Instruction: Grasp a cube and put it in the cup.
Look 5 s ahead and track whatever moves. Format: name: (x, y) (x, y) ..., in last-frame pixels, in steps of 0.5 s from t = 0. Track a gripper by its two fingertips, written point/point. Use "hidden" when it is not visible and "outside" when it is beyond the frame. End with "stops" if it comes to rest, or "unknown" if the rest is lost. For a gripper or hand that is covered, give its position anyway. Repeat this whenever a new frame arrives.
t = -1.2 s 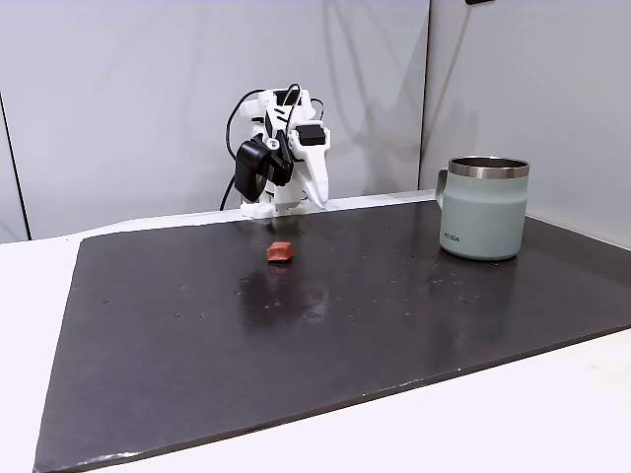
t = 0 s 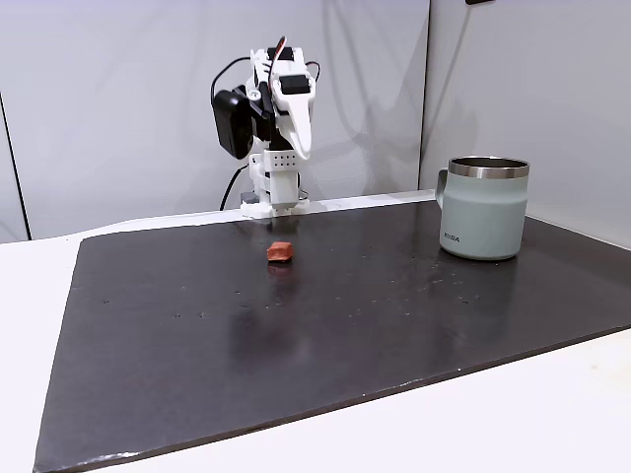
small red cube: (280, 251) (280, 251) (280, 251) (280, 251) (280, 251) (280, 251) (280, 251) (282, 252) (284, 253) (286, 254) (290, 211)
gripper: (303, 158)/(303, 158) (278, 141)/(278, 141) (280, 162)/(280, 162) (278, 195)/(278, 195) (277, 217)/(277, 217) (273, 227)/(266, 237) (274, 248)/(268, 262) (281, 259)/(276, 274) (283, 262)/(280, 272) (283, 262)/(281, 267) (283, 223)/(281, 226)

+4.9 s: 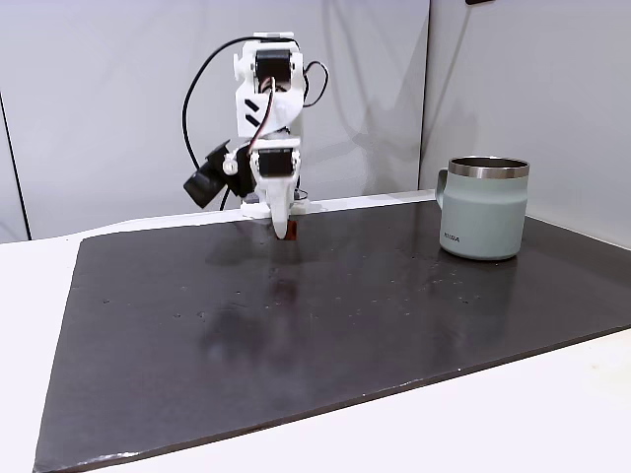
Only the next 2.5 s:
small red cube: (286, 230) (305, 135) (337, 95) (433, 94) (486, 131) (496, 141)
gripper: (282, 238)/(281, 241) (301, 145)/(300, 142) (335, 105)/(336, 100) (430, 101)/(436, 94) (482, 140)/(491, 136) (489, 146)/(499, 142)

